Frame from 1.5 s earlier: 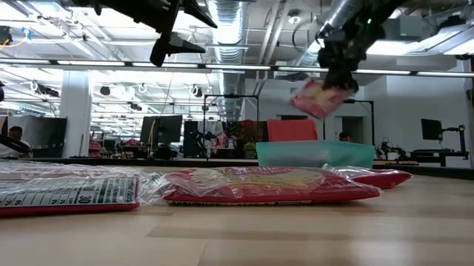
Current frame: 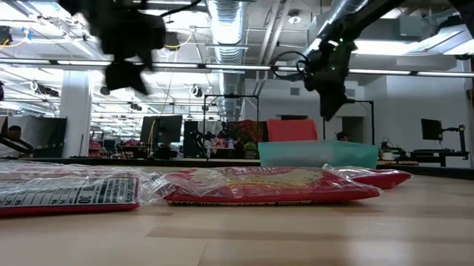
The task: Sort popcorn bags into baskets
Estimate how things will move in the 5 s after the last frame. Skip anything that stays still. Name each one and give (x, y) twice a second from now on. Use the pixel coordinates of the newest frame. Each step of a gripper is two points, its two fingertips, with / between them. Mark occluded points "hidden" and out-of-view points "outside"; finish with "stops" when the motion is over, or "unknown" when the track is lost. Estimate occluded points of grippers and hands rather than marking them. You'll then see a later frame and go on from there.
red popcorn bag with white label: (58, 189) (58, 189) (58, 189) (66, 185) (77, 180) (105, 159) (185, 73) (195, 25) (200, 22) (201, 27) (238, 50)
red popcorn bag: (270, 186) (270, 186) (270, 186) (275, 185) (282, 184) (287, 183) stops
red popcorn bag: (355, 177) (355, 177) (355, 177) (352, 178) (348, 178) stops
robot's left gripper: (154, 93)/(159, 71) (90, 125)/(89, 95) (76, 165)/(70, 132) (15, 238)/outside (28, 231)/(27, 231) (146, 142)/(146, 142) (184, 56)/(184, 56) (181, 9)/(181, 9) (188, 7)/(188, 7) (195, 15)/(195, 15) (199, 26)/(201, 17)
robot's right gripper: (323, 117)/(328, 122) (309, 112)/(313, 117) (305, 109)/(309, 116) (305, 108)/(308, 115) (304, 101)/(306, 109) (295, 22)/(295, 36) outside/(268, 11) outside/(235, 20) (216, 1)/(217, 22) (215, 18)/(215, 21) (243, 39)/(243, 40)

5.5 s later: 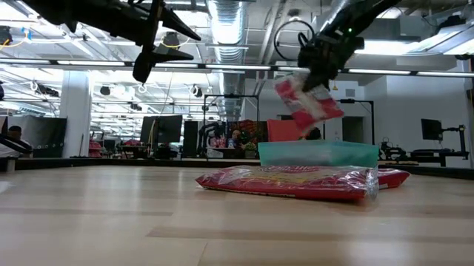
red popcorn bag with white label: (308, 102) (316, 129) (313, 137) (311, 143) (309, 149) (307, 155) stops
red popcorn bag: (287, 183) (287, 183) (287, 183) (292, 183) (297, 184) (302, 185) (295, 185) (256, 166) (254, 160) (253, 154) (264, 141)
robot's left gripper: (196, 56)/(201, 40) (195, 58)/(200, 42) (191, 66)/(198, 50) (192, 80)/(200, 61) (205, 161)/(215, 143) (227, 204)/(240, 190) (229, 186)/(229, 186) (229, 140)/(229, 140) (231, 124)/(231, 124) (232, 116)/(232, 116) (233, 115)/(233, 115)
robot's right gripper: (302, 88)/(302, 89) (311, 118)/(311, 119) (306, 128)/(304, 135) (295, 105)/(294, 117) (303, 76)/(303, 89) (315, 38)/(314, 56) outside/(338, 16) (311, 41)/(309, 65) (275, 102)/(275, 123) (259, 127)/(258, 149) (255, 140)/(255, 143)

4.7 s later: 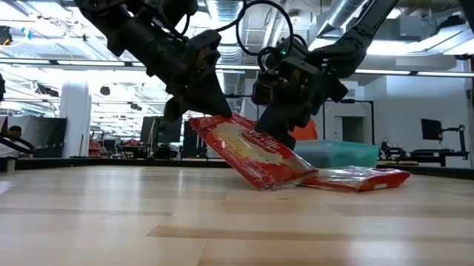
red popcorn bag: (252, 151) (272, 133) (293, 115) (313, 118) (333, 136) hidden hidden hidden hidden hidden hidden
red popcorn bag: (347, 179) (347, 179) (347, 179) (347, 179) (347, 179) (347, 179) (356, 179) (366, 180) (362, 180) (351, 179) (346, 178)
robot's left gripper: (232, 115)/(232, 115) (232, 114)/(234, 111) (218, 103)/(224, 91) (211, 112)/(218, 101) (211, 113)/(218, 103) (213, 111)/(219, 101) (254, 138)/(262, 128) (309, 182)/(326, 167) (308, 206)/(314, 202) (299, 193)/(299, 193) (289, 202)/(289, 202)
robot's right gripper: (257, 129)/(254, 151) (260, 135)/(260, 137) (296, 102)/(296, 103) (326, 118)/(326, 119) (337, 130)/(337, 132) (339, 130)/(340, 136) (325, 94)/(328, 100) (328, 68)/(332, 77) (331, 41)/(334, 54) (362, 36)/(370, 50) (386, 111)/(404, 130)

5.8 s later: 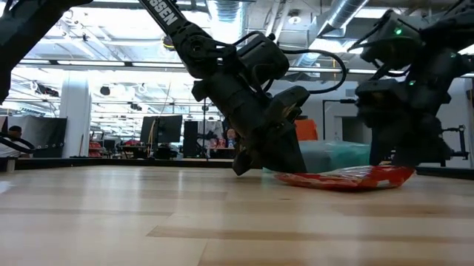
red popcorn bag: (346, 178) (345, 175) (339, 156) (316, 112) (308, 118) (307, 133) (309, 135) (311, 139) (311, 140) (299, 140) (299, 140)
robot's left gripper: (290, 202)/(290, 202) (294, 199)/(294, 199) (282, 175)/(282, 175) (251, 91)/(251, 91) (239, 71)/(239, 71) (237, 73)/(237, 73) (233, 75)/(233, 75) (229, 78)/(229, 78) stops
robot's right gripper: (371, 164)/(390, 180) (371, 174)/(378, 181) (371, 153)/(372, 154) (335, 107)/(336, 108) (332, 111)/(334, 113) (331, 125)/(334, 129) (324, 123)/(340, 138) (344, 113)/(358, 119) (357, 136)/(362, 137) (332, 139)/(336, 140) (342, 120)/(346, 121)

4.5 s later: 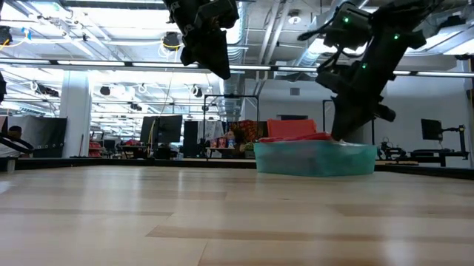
red popcorn bag: (299, 140) (299, 140) (299, 140) (298, 140) (302, 141) (306, 142) stops
robot's left gripper: (229, 78)/(229, 78) (229, 78)/(229, 78) (231, 78)/(231, 78) (234, 76)/(234, 76) (228, 78)/(228, 78) (226, 79)/(226, 79) (225, 40)/(225, 40) (180, 25)/(180, 25) (162, 72)/(162, 72) (147, 81)/(147, 81) (133, 55)/(133, 55)
robot's right gripper: (332, 139)/(336, 140) (342, 120)/(346, 121) (340, 142)/(343, 142) (314, 119)/(317, 120) (278, 126)/(278, 127) (275, 144)/(276, 145) (283, 70)/(284, 72) (342, 6)/(342, 10) (372, 54)/(371, 58) (367, 81)/(367, 85) (368, 84)/(368, 87)

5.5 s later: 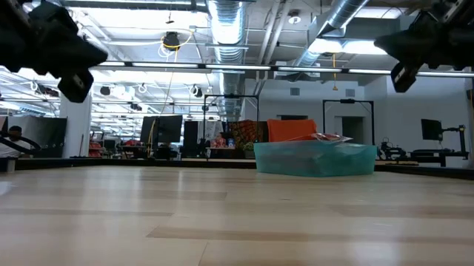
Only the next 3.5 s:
robot's right gripper: (376, 42)/(373, 46) (370, 69)/(368, 73) stops

